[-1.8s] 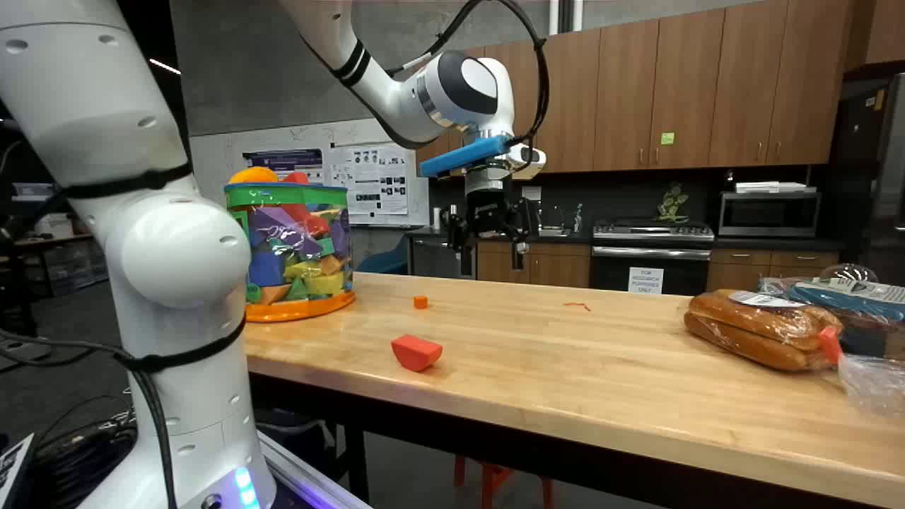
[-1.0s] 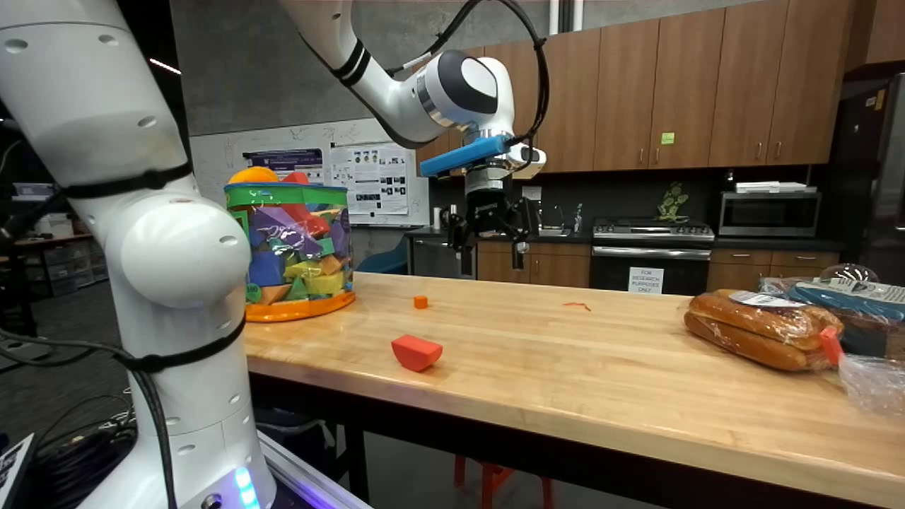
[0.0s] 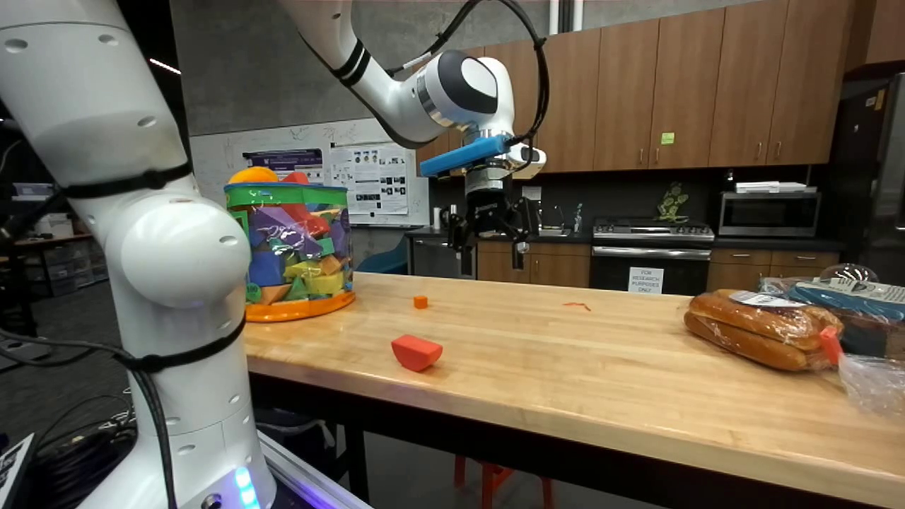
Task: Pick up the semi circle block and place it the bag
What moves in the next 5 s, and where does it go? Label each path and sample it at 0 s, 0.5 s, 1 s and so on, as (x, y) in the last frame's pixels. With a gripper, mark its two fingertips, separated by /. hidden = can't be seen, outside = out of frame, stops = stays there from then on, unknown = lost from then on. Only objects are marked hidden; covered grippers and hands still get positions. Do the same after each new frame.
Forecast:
gripper: (517, 270)/(469, 276) (517, 270)/(469, 276) (517, 270)/(469, 276) (517, 270)/(469, 276) (511, 274)/(464, 278) (449, 317)/(410, 308) (377, 347)/(347, 327) (365, 339)/(341, 316) (339, 356)/(313, 332) (326, 367)/(312, 346) (355, 368)/(354, 352)

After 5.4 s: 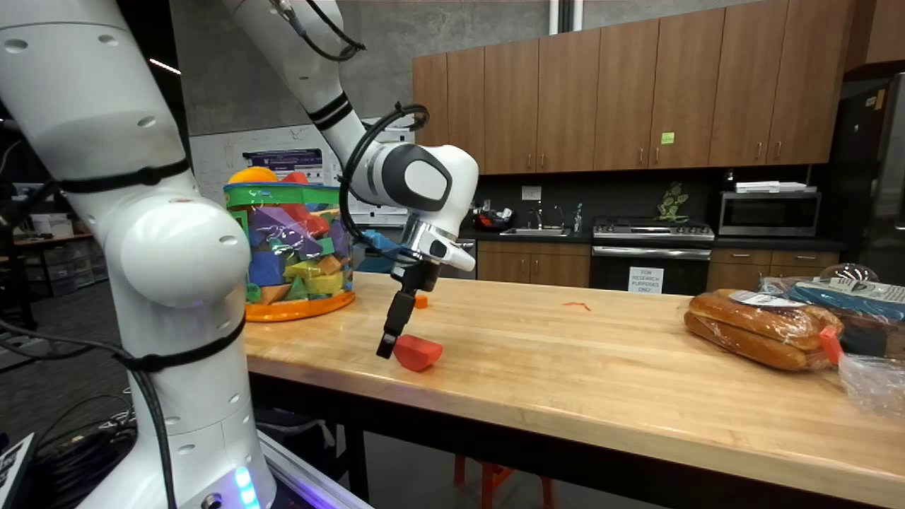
red semicircle block: (416, 352) (416, 352) (416, 352) (416, 352) (416, 352) (416, 352) (416, 352) (416, 352) (418, 353) (427, 323) (440, 273)
gripper: (383, 357)/(388, 345) (420, 331)/(431, 323) (404, 326)/(414, 317) (383, 341)/(395, 331) (372, 357)/(387, 349) (372, 356)/(391, 349) (374, 357)/(393, 349) (379, 359)/(400, 351) (391, 363)/(410, 355) (401, 364)/(410, 359) (429, 345)/(432, 340)

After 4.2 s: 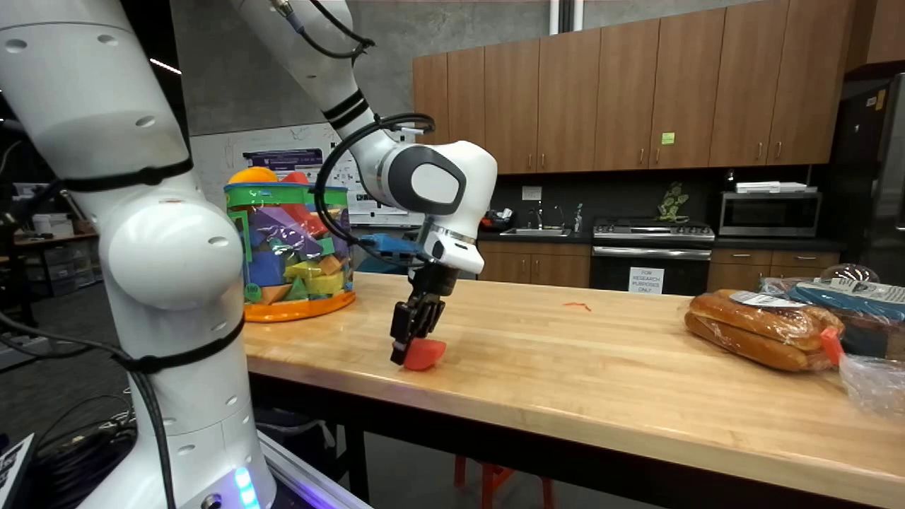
red semicircle block: (420, 353) (432, 303) (444, 253) (442, 188) (416, 116) (397, 88) (359, 76) (349, 95) (344, 118) (338, 137) (330, 151)
gripper: (397, 363)/(410, 357) (408, 365)/(416, 359) (440, 314)/(439, 310) (438, 200)/(429, 203) (422, 120)/(410, 130) (408, 84)/(395, 98) (369, 77)/(356, 87) (356, 110)/(343, 115) (353, 138)/(339, 139) (346, 141)/(331, 141) (338, 159)/(323, 158)

